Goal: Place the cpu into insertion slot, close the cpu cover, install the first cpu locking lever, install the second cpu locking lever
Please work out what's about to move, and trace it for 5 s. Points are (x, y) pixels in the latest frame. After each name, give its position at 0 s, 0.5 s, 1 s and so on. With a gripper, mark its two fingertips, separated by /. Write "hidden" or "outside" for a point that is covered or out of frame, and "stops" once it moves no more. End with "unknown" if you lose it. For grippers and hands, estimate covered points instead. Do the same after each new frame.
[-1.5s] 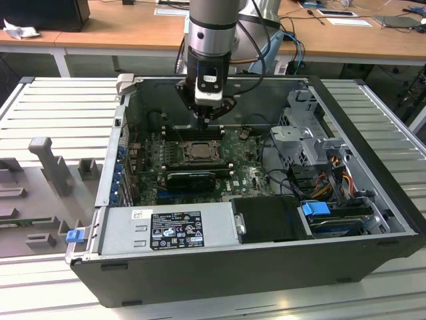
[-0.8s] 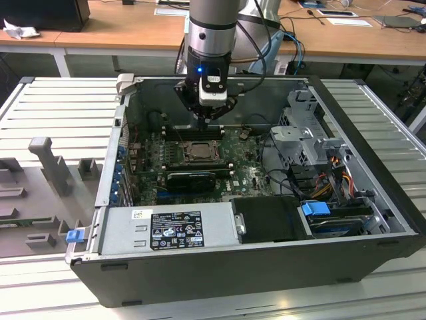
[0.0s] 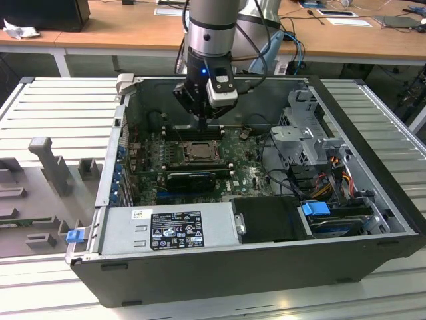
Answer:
gripper: (203, 131)/(202, 131) (203, 131)/(203, 131) (204, 131)/(203, 131) (203, 132)/(203, 132) (198, 132)/(198, 132) (192, 132)/(191, 132) (182, 133)/(182, 133) (175, 133)/(175, 133) (170, 133)/(170, 133) (167, 132)/(167, 132) (167, 129)/(167, 129)

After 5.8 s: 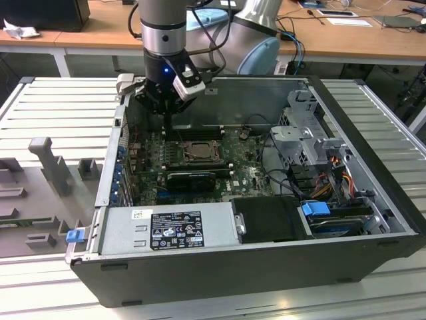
first metal CPU locking lever: (178, 134) (182, 134) (186, 133) (193, 134) (198, 135) stops
gripper: (168, 127)/(168, 127) (176, 127)/(175, 127) (183, 127)/(183, 127) (189, 128)/(189, 128) (191, 128)/(191, 128) (191, 128)/(191, 128) (192, 126)/(192, 126) (196, 129)/(196, 129) (199, 132)/(199, 132) (201, 132)/(200, 132) (203, 134)/(203, 134)

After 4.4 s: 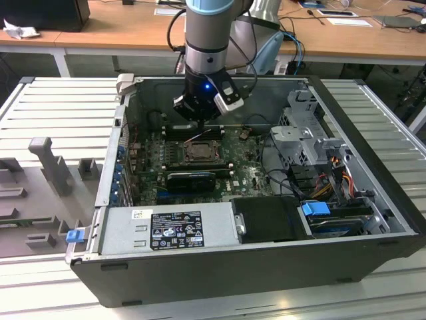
gripper: (200, 132)/(200, 132) (202, 134)/(202, 134) (205, 135)/(205, 135) (206, 136)/(206, 136) (207, 138)/(206, 138) (207, 139)/(206, 139) (207, 140)/(206, 140) (207, 140)/(207, 140) (207, 140)/(207, 140) (207, 137)/(207, 137) (207, 136)/(207, 136)

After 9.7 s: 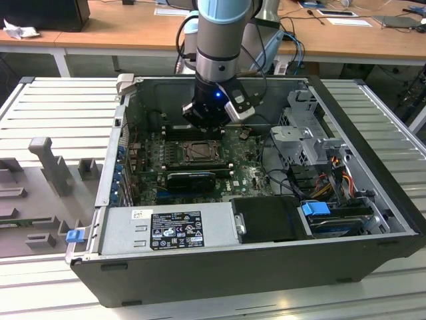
gripper: (208, 139)/(208, 139) (208, 139)/(208, 139) (209, 135)/(208, 135) (209, 132)/(209, 132) (210, 136)/(209, 136) (211, 143)/(210, 143) (211, 150)/(211, 150) (210, 153)/(209, 153) (203, 156)/(203, 156) (196, 158)/(196, 158) (195, 162)/(195, 162)

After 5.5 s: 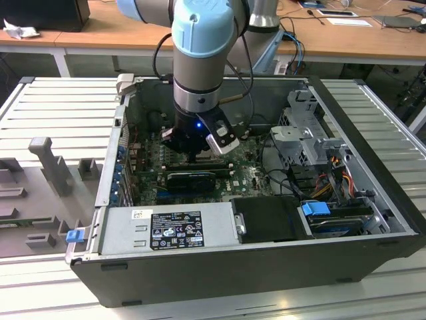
gripper: (191, 161)/(191, 161) (189, 162)/(188, 162) (184, 161)/(184, 161) (183, 161)/(183, 161) (183, 160)/(183, 160) (183, 153)/(183, 153) (183, 146)/(183, 146) (194, 145)/(194, 145) (196, 151)/(196, 151) (192, 154)/(192, 154) (190, 158)/(190, 158)

